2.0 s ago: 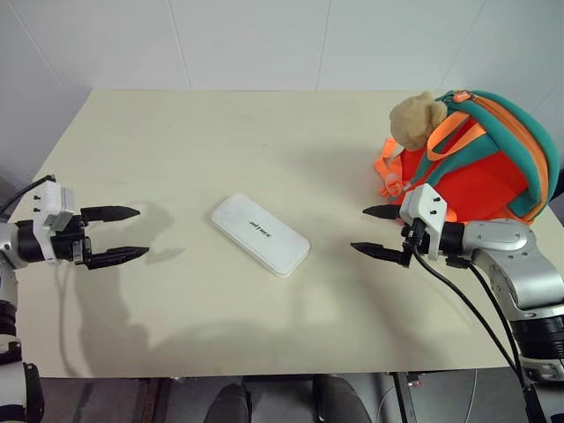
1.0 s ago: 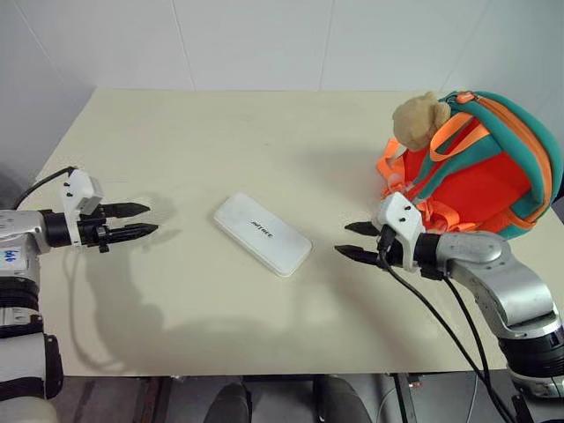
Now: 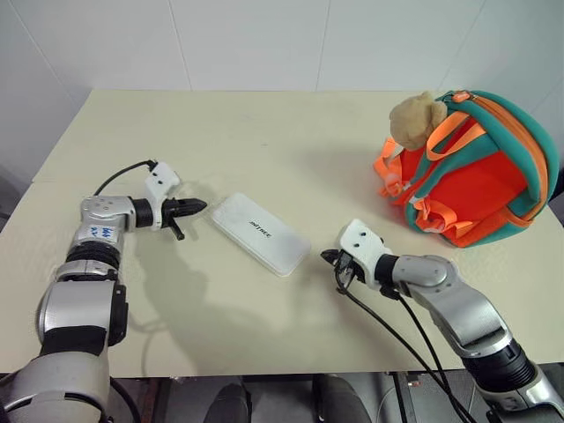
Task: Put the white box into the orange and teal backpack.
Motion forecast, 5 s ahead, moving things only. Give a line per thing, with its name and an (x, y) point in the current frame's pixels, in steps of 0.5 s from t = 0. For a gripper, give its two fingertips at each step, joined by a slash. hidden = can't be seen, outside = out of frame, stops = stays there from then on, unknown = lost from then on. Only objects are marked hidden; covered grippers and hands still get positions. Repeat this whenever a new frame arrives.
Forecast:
white box: (261, 235) (261, 236) (264, 239) (266, 241) (268, 248) (271, 256) (274, 262) stops
left gripper: (205, 206)/(207, 204) (217, 207)/(220, 204) (218, 216)/(221, 215) (215, 230)/(218, 229) (215, 245)/(217, 244) (216, 260)/(217, 260) (217, 267)/(219, 267) (220, 268)/(222, 268) (210, 253)/(217, 257) (197, 236)/(213, 247) (194, 240)/(214, 254)
right gripper: (323, 255)/(320, 255) (314, 263)/(311, 264) (309, 264)/(306, 266) (316, 258)/(314, 260) (323, 255)/(321, 258) (327, 257)/(325, 259) (331, 260)/(329, 262) (336, 264)/(334, 266) (343, 255)/(338, 267) (352, 240)/(342, 265) (360, 230)/(347, 258)

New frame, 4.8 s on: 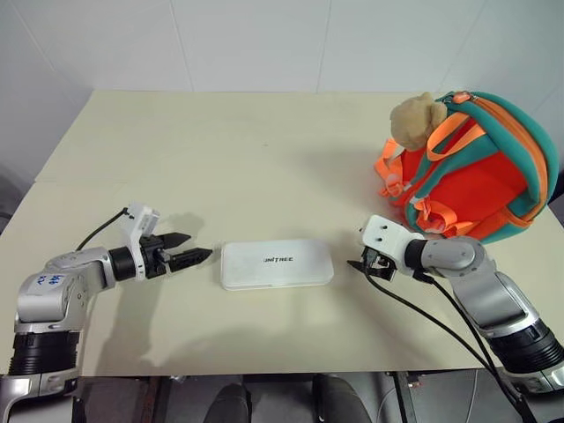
white box: (277, 263) (277, 263) (277, 263) (277, 263) (271, 265) (271, 265) (271, 265) (269, 264) (268, 263) (267, 258) (266, 253)
left gripper: (191, 236)/(213, 251) (197, 246)/(216, 259) (200, 252)/(218, 263) (203, 256)/(219, 266) (219, 256)/(232, 263) (211, 259)/(222, 265) (202, 261)/(213, 266) (208, 268)/(217, 270) (219, 267)/(227, 267) (223, 261)/(230, 260) (222, 253)/(229, 252)
right gripper: (360, 231)/(346, 262) (361, 228)/(347, 254) (360, 232)/(342, 254) (354, 241)/(331, 261) (346, 241)/(325, 261) (346, 241)/(325, 260) (345, 241)/(324, 260) (344, 240)/(323, 259) stops

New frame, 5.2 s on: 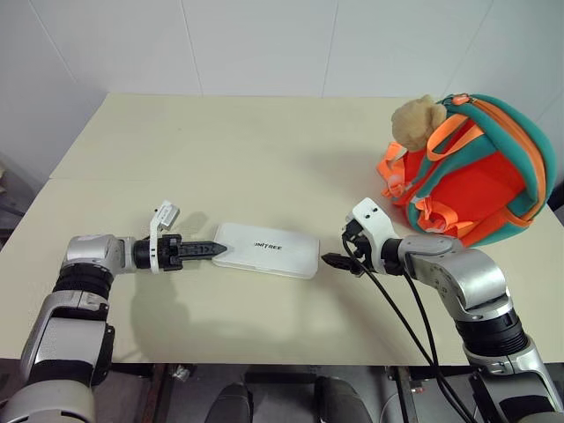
white box: (266, 250) (271, 250) (275, 250) (281, 243) (284, 245) (289, 246) (294, 245) (299, 240) (299, 241) (299, 242) (297, 222)
left gripper: (221, 249)/(227, 248) (223, 250)/(228, 249) (227, 251)/(234, 249) (231, 236)/(237, 235) (234, 243)/(240, 242) (240, 248)/(246, 246) (246, 251)/(252, 249) (250, 243)/(256, 241) (249, 241)/(256, 240) (248, 239)/(256, 238) (242, 224)/(249, 222)
right gripper: (343, 239)/(321, 256) (345, 238)/(324, 257) (349, 237)/(330, 256) (353, 238)/(335, 256) (356, 237)/(337, 256) (361, 234)/(343, 253) (366, 230)/(348, 249) (368, 229)/(352, 249) (369, 232)/(352, 252) (370, 237)/(353, 257) (380, 238)/(356, 257)

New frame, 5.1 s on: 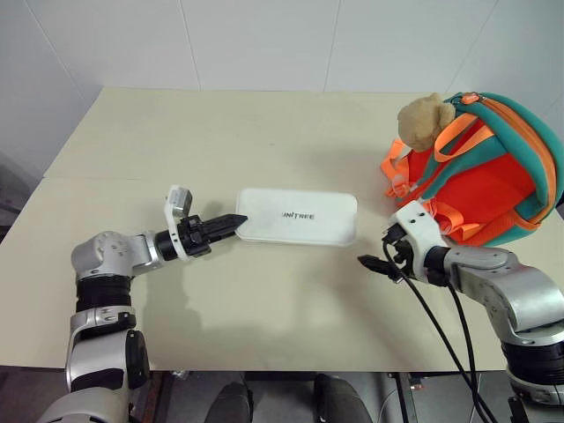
white box: (297, 217) (272, 204) (268, 212) (268, 212) (267, 213) (257, 213) (229, 205) (219, 206) (210, 208) (204, 200) (207, 180)
orange and teal backpack: (474, 169) (474, 169) (474, 169) (474, 168) (472, 162) (458, 161) (424, 167) (394, 195) (375, 232) (375, 236) (374, 231)
tan plush zipper charm: (417, 121) (417, 121) (417, 121) (418, 118) (421, 107) (400, 111) (353, 135) (321, 180) (313, 232) (320, 240) (321, 232)
left gripper: (241, 220)/(248, 218) (216, 224)/(222, 212) (213, 231)/(219, 220) (213, 231)/(219, 220) (213, 233)/(219, 222) (204, 235)/(209, 224) (180, 229)/(184, 216) (172, 228)/(175, 215) (162, 229)/(166, 217) (152, 221)/(157, 208) (141, 196)/(150, 189)
right gripper: (382, 238)/(357, 257) (422, 209)/(389, 219) (453, 195)/(418, 200) (441, 174)/(411, 177) (421, 163)/(402, 161) (394, 168)/(384, 166) (348, 192)/(341, 192) (340, 245)/(332, 248) (361, 302)/(355, 309) (371, 308)/(365, 315) (363, 295)/(357, 301)

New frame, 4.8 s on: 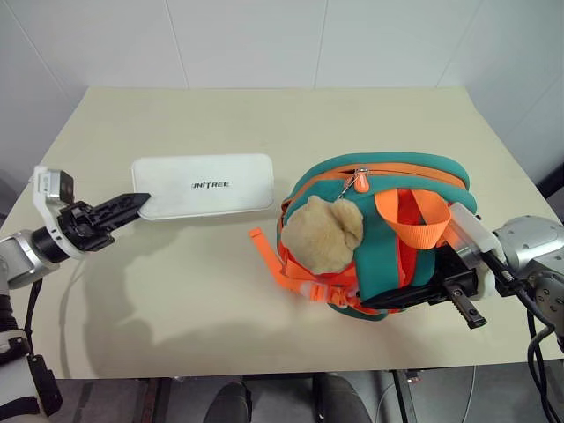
white box: (203, 187) (215, 174) (226, 170) (217, 150) (239, 155) (271, 169) (327, 190) hidden hidden hidden hidden
orange and teal backpack: (375, 233) (374, 230) (375, 228) (372, 225) (373, 225) (372, 223) (372, 219) stops
tan plush zipper charm: (322, 234) (320, 230) (320, 225) (317, 224) (321, 225) (318, 223) (315, 212) (313, 208) (310, 211) (308, 212) (304, 211)
left gripper: (144, 208)/(151, 195) (142, 180)/(153, 183) (151, 162)/(162, 178) (134, 129)/(145, 152) (160, 129)/(170, 155) (205, 138)/(213, 165) (283, 161)/(288, 183) (310, 175)/(311, 200) (311, 178)/(310, 210) (276, 162)/(278, 201) (258, 151)/(267, 198)
right gripper: (365, 298)/(360, 304) (359, 292)/(354, 297) (354, 287)/(348, 293) (351, 284)/(345, 288) (349, 281)/(343, 285) (345, 278)/(339, 283) (339, 275)/(334, 280) (338, 274)/(332, 279) (336, 273)/(331, 277) (335, 272)/(330, 276) (332, 270)/(326, 275)

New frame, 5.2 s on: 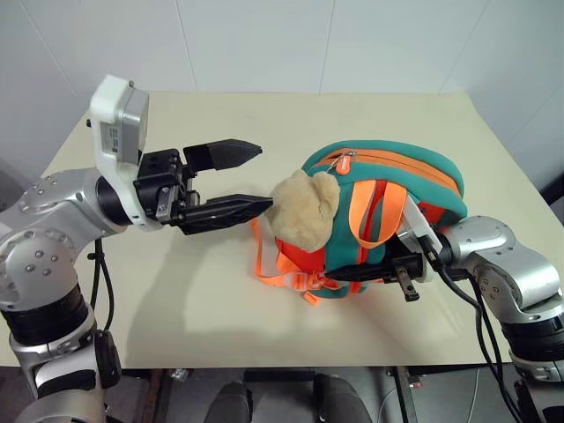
orange and teal backpack: (368, 216) (366, 214) (366, 213) (362, 212) (355, 209) (345, 201) (343, 200) (342, 199) (341, 198) (342, 200) (345, 204)
tan plush zipper charm: (302, 210) (300, 209) (306, 211) (296, 204) (268, 187) (238, 184) (221, 198) (224, 225) (231, 242) (236, 242) (240, 234)
left gripper: (263, 150)/(274, 202) (282, 179)/(302, 228) (292, 191)/(311, 220) (280, 189)/(294, 205) (253, 169)/(265, 184) (223, 163)/(234, 180) (209, 178)/(216, 193) (215, 207)/(220, 221) (226, 226)/(229, 239) (219, 225)/(222, 241) (199, 215)/(204, 237)
right gripper: (330, 270)/(324, 274) (327, 267)/(322, 271) (326, 266)/(321, 271) (322, 263)/(317, 267) (318, 256)/(312, 259) (316, 247)/(311, 249) (317, 246)/(312, 248) (317, 244)/(312, 247) (317, 244)/(312, 246) (339, 241)/(335, 253) (374, 237)/(374, 265)

